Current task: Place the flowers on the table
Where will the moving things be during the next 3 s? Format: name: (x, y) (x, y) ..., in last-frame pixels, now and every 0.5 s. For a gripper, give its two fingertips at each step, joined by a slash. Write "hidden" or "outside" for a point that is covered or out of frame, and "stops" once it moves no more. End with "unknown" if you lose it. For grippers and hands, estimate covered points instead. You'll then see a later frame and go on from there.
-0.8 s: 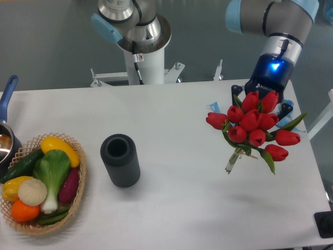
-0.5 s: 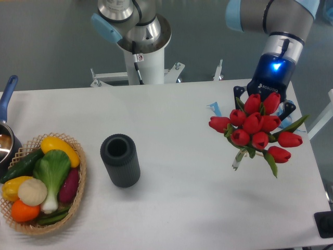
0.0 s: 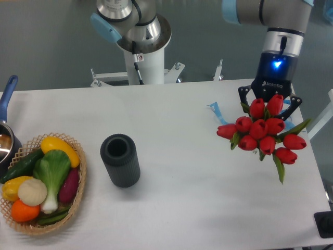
red tulip bouquet: (263, 134) (250, 152) (236, 184) (233, 195) (232, 198) stops
gripper: (267, 137)/(252, 134) (258, 144)/(246, 141) (245, 169)/(234, 165) (245, 190)/(235, 185) (253, 193)/(226, 180) (278, 172)/(246, 162) (306, 126)/(275, 108)

